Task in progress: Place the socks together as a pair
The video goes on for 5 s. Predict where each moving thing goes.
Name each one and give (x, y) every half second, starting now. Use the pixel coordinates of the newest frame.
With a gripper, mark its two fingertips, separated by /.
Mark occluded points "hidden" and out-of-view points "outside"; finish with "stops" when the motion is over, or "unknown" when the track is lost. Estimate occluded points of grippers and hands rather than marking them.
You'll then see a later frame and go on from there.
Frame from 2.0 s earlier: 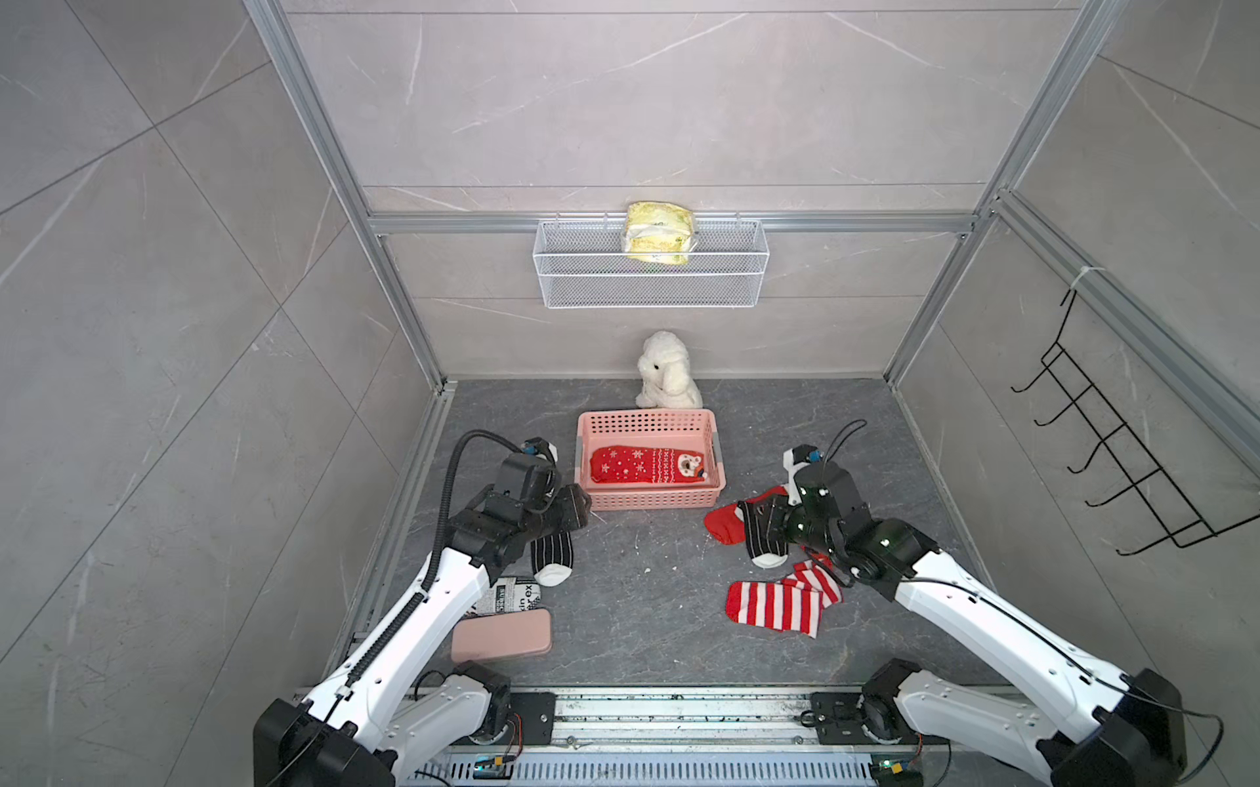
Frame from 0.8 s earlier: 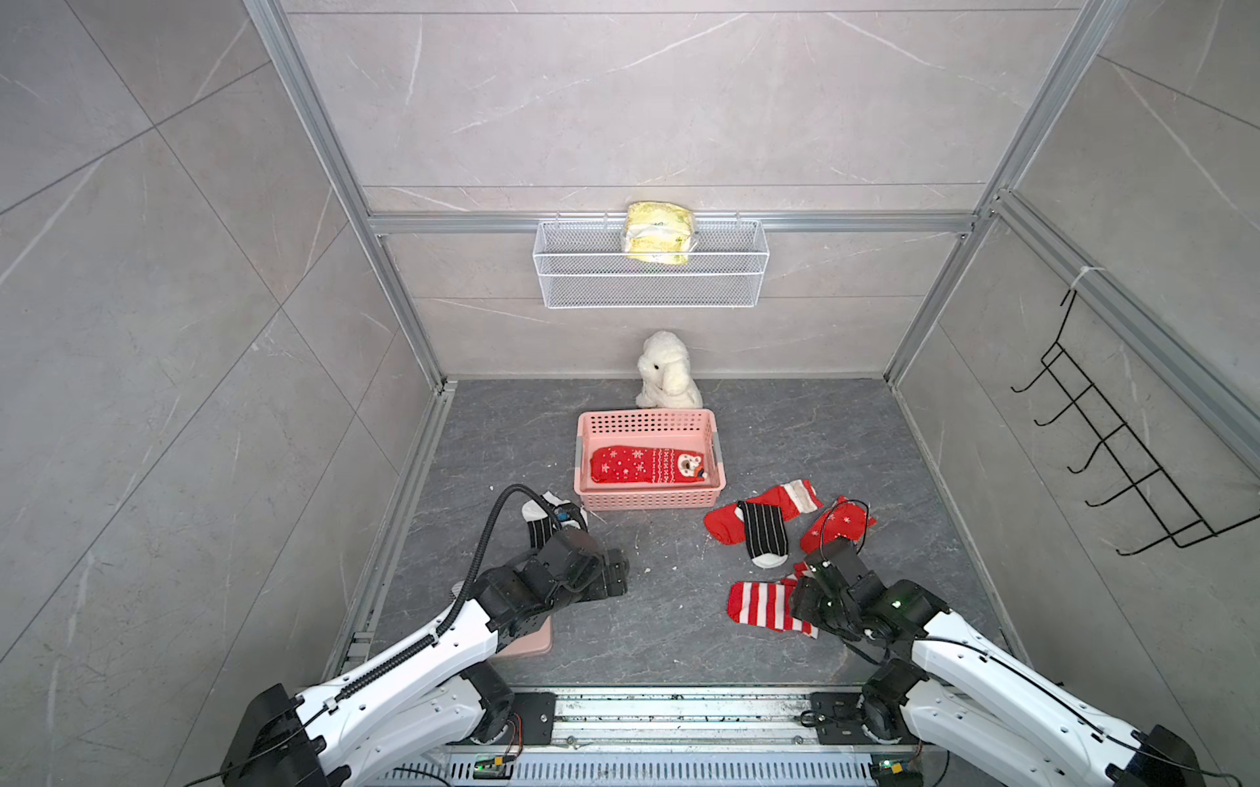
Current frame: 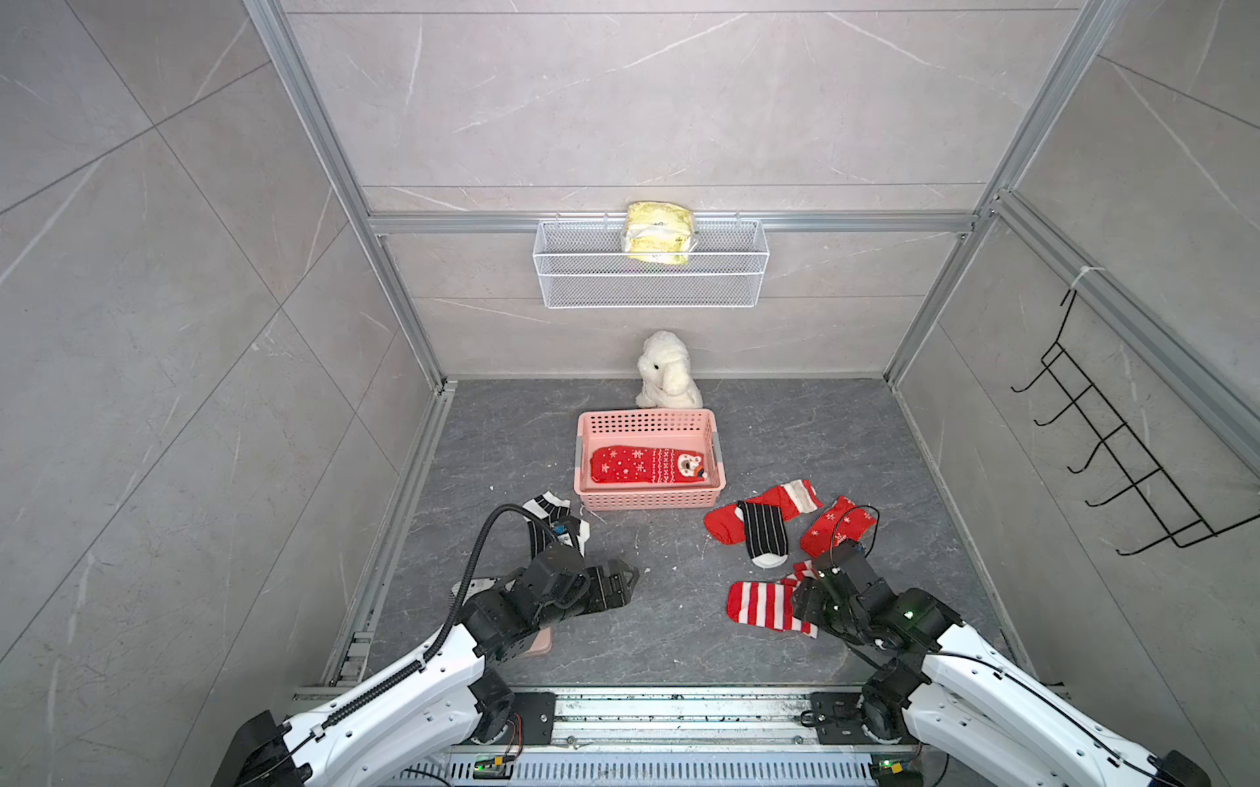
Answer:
red and white striped Santa sock: (774, 606) (768, 600) (768, 578) (737, 573) (701, 584) (701, 590) (701, 590) (703, 592) (703, 592) (699, 593) (671, 596)
left gripper: (630, 596)/(638, 571) (628, 598)/(638, 571) (628, 598)/(638, 571) (627, 600)/(638, 573) (615, 602)/(625, 577) (621, 602)/(631, 580) (645, 599)/(650, 577) (659, 598)/(661, 577) (668, 598)/(668, 581) (665, 594)/(665, 585) (634, 596)/(634, 586)
right gripper: (795, 612)/(797, 588) (799, 608)/(799, 596) (795, 588)/(795, 578) (750, 578)/(750, 569) (709, 588)/(709, 578) (709, 596)/(709, 587) (710, 598)/(710, 588) (713, 600)/(713, 590) (715, 600)/(715, 590) (712, 600)/(712, 590) (695, 600)/(695, 588)

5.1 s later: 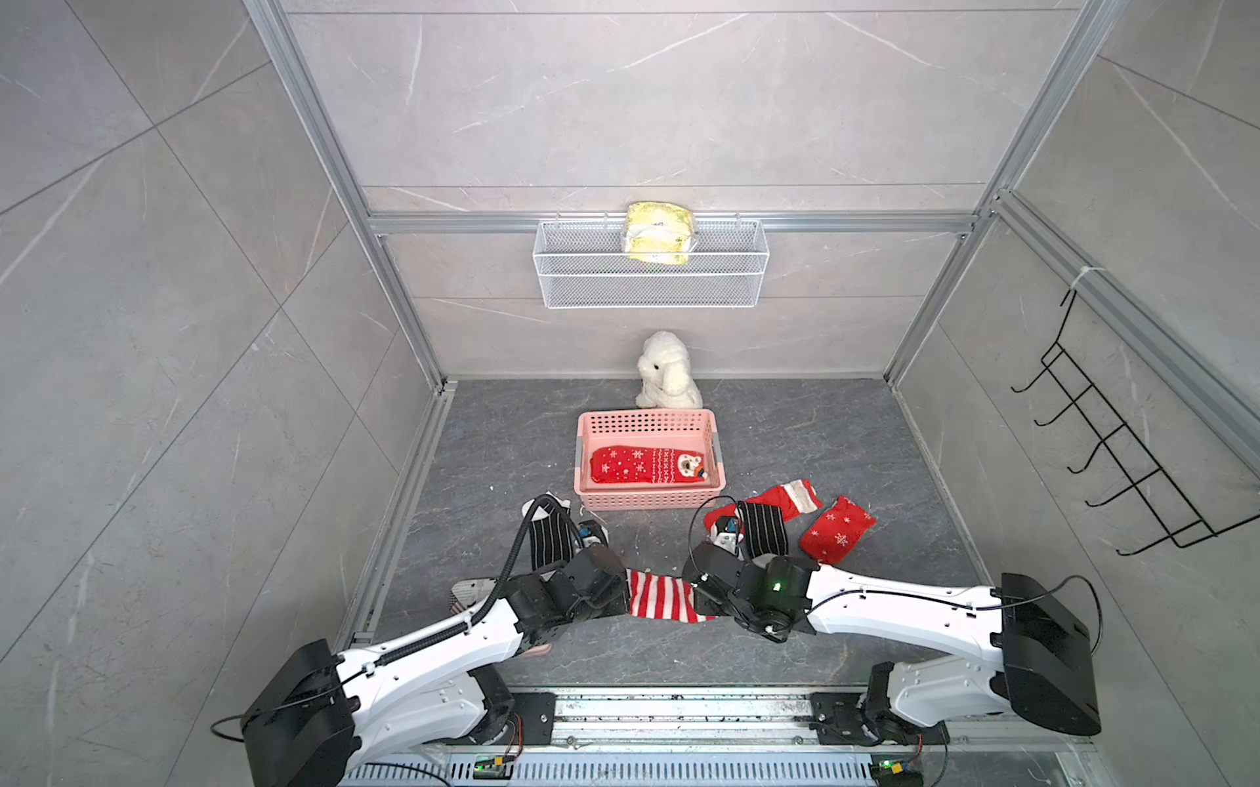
right gripper: (693, 600)/(693, 588) (694, 598)/(694, 582) (714, 600)/(714, 580) (712, 598)/(712, 581) (719, 596)/(719, 582) (724, 596)/(724, 582) (723, 600)/(723, 581) (742, 603)/(741, 582) stops

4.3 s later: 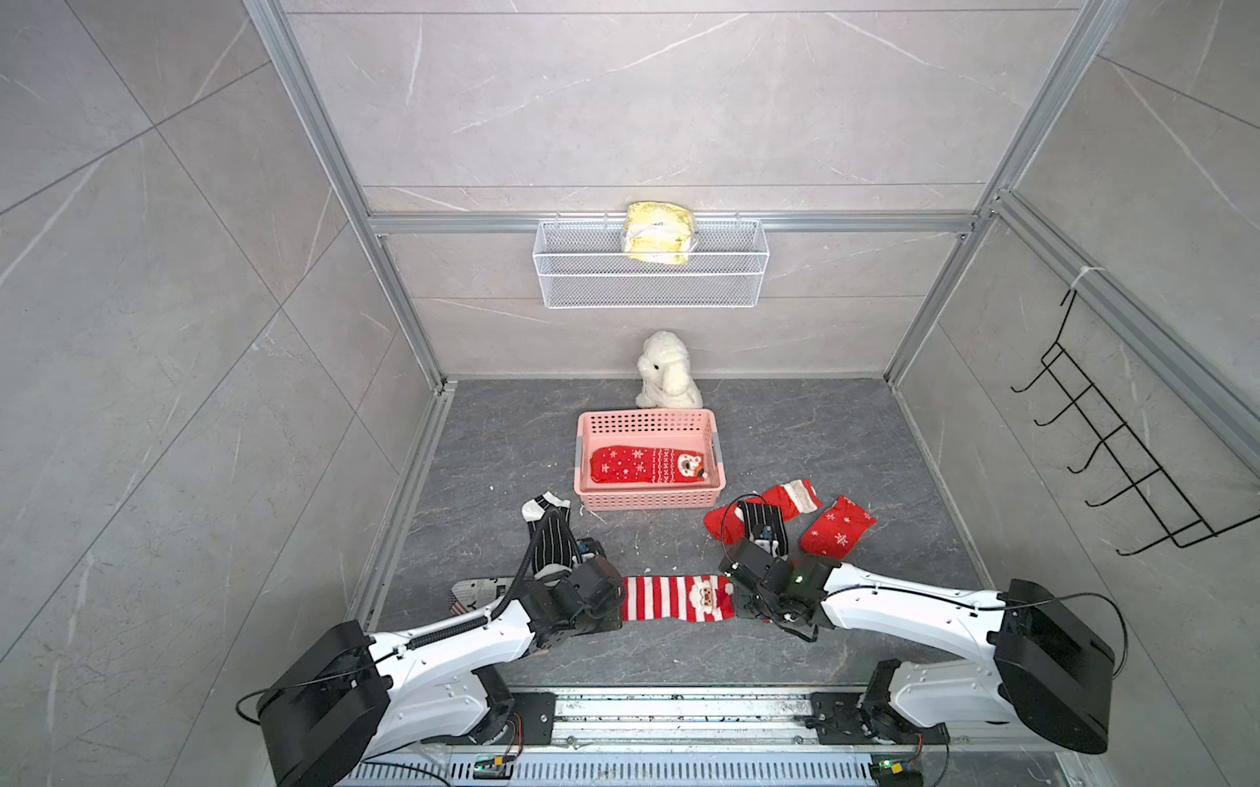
red and white striped Santa sock: hidden hidden hidden (782, 549) (791, 552) (807, 558) (785, 562) (739, 564) (724, 565) (712, 578) (700, 592)
right gripper: (732, 602)/(730, 582) (733, 601)/(731, 583) (734, 600)/(732, 584) (766, 578)/(765, 564) (796, 562)/(796, 550) (813, 564)/(813, 552) (781, 558)/(781, 547) (714, 545)/(714, 533) (701, 551)/(701, 539) (696, 563)/(695, 549) (692, 575)/(689, 559)

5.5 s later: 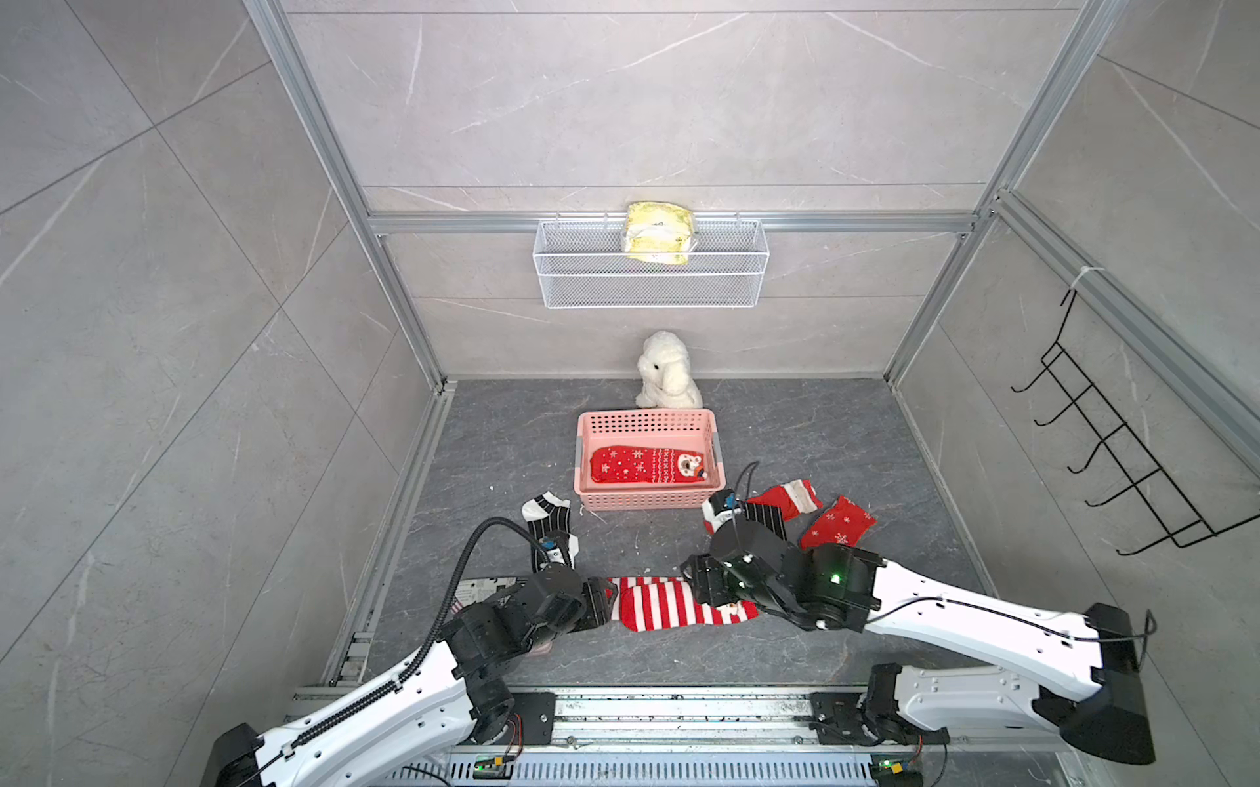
left gripper: (608, 614)/(616, 588) (629, 617)/(632, 595) (635, 619)/(634, 597) (637, 619)/(636, 602) (638, 617)/(638, 605) (638, 616)/(638, 606) (639, 610)/(639, 600) (632, 601)/(632, 591) (620, 592)/(620, 582) (624, 595)/(624, 586) (628, 599)/(628, 589)
right gripper: (687, 586)/(683, 569) (750, 597)/(747, 576) (749, 598)/(748, 576) (744, 597)/(744, 579) (744, 595)/(744, 582) (745, 594)/(745, 584) (749, 591)/(749, 581) (739, 586)/(739, 576) (721, 582)/(721, 573) (725, 586)/(725, 577) (729, 591)/(729, 581)

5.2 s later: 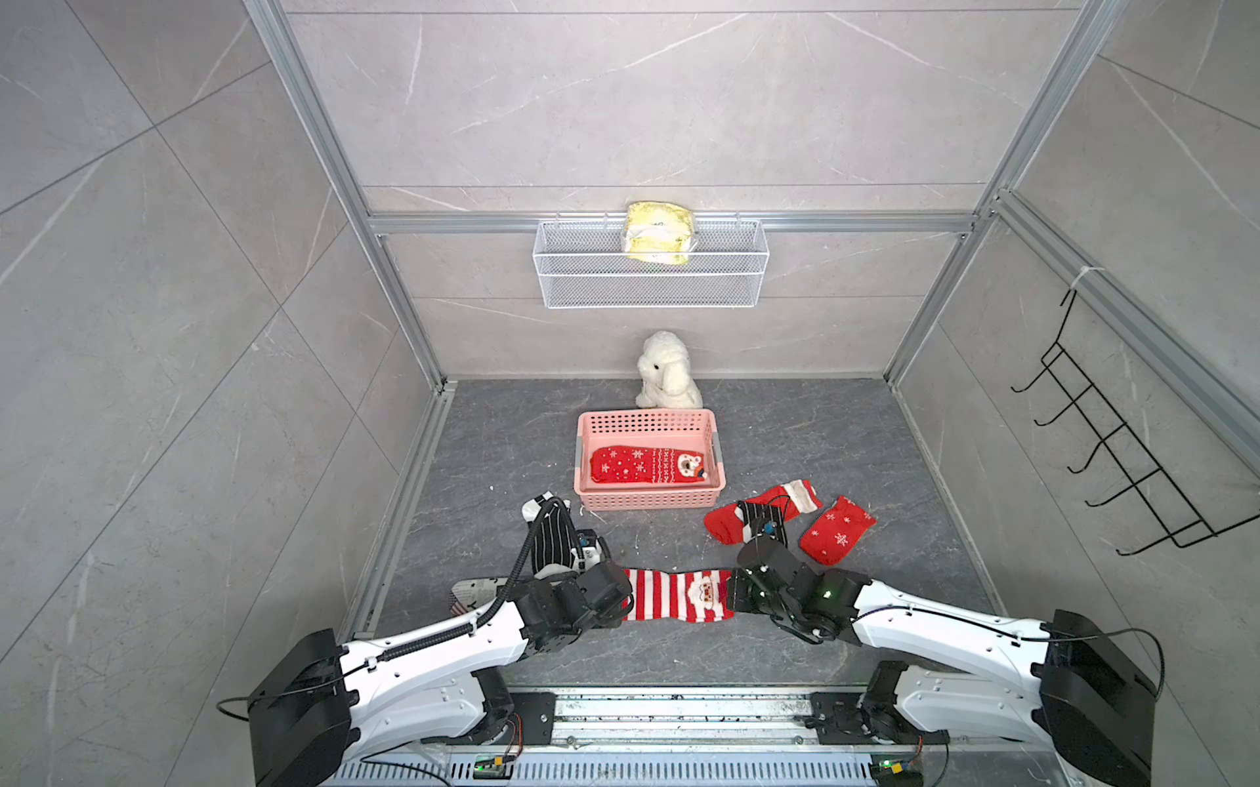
red and white striped Santa sock: (671, 598) (671, 598) (671, 598) (671, 598) (671, 598) (671, 598) (671, 586) (667, 525) (661, 473) (653, 451) (652, 461)
red and white striped Santa sock: (677, 592) (677, 594) (677, 596) (675, 597) (673, 598) (673, 598) (671, 586) (667, 525) (661, 473) (653, 449) (652, 460)
left gripper: (630, 600)/(630, 590) (634, 605)/(634, 594) (632, 610)/(634, 591) (619, 608)/(621, 587) (617, 610)/(617, 589) (618, 609)/(618, 591) (618, 592)/(618, 582) (620, 531)/(620, 521) (619, 472)/(619, 462) (620, 438)/(620, 428) (624, 449)/(624, 440)
right gripper: (730, 592)/(730, 582) (727, 595)/(727, 584) (727, 598)/(727, 583) (718, 599)/(718, 576) (714, 600)/(714, 577) (714, 600)/(714, 582) (720, 588)/(720, 576) (719, 528)/(719, 516) (710, 475)/(710, 463) (692, 445)/(692, 435) (689, 448)/(689, 439)

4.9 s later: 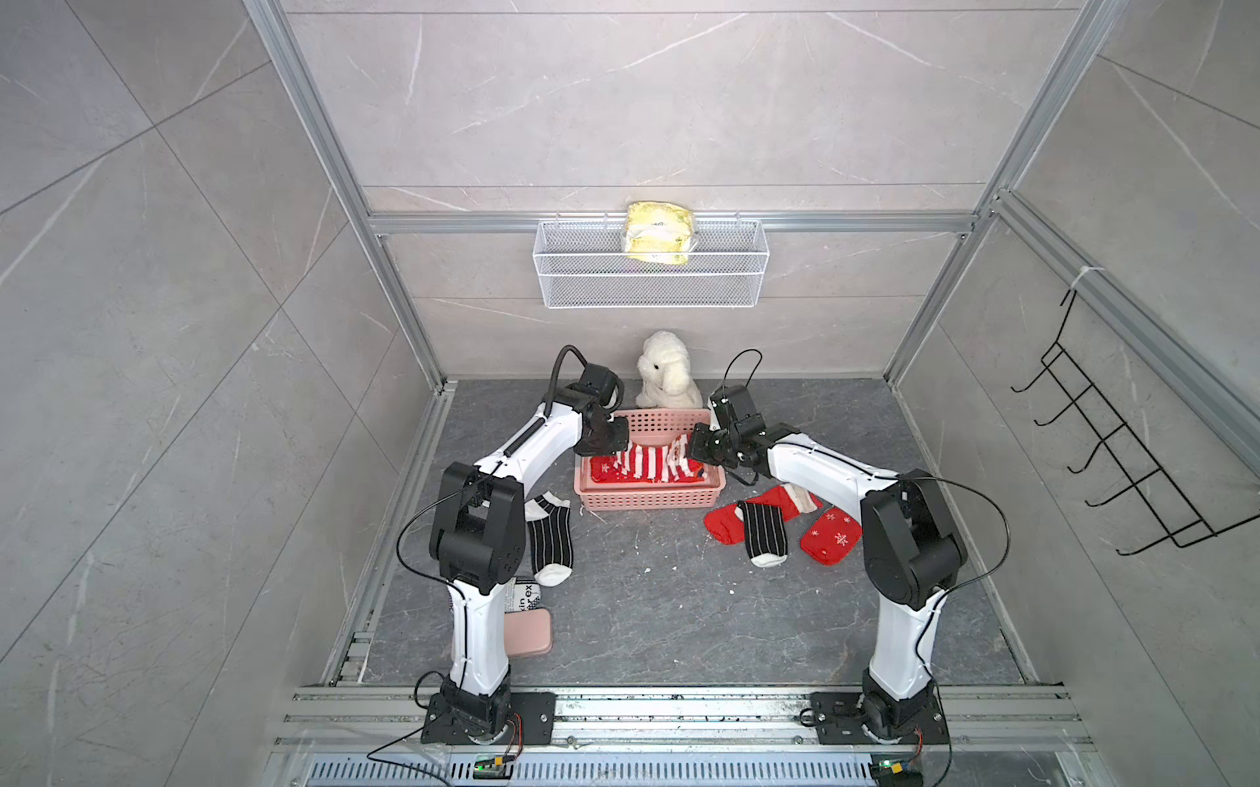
left gripper: (624, 451)/(624, 441) (622, 445)/(622, 437) (623, 449)/(624, 438) (619, 450)/(623, 431) (622, 453)/(626, 433) (622, 482)/(628, 462) (622, 512)/(629, 492) (621, 545)/(630, 524) (625, 553)/(636, 533) stops
right gripper: (689, 451)/(689, 441) (689, 443)/(689, 433) (689, 443)/(689, 433) (687, 447)/(689, 431) (689, 453)/(691, 434) (736, 473)/(738, 453) (782, 493)/(786, 473) (818, 530)/(821, 509) (808, 553)/(810, 528) (799, 550)/(801, 526) (793, 545)/(795, 525)

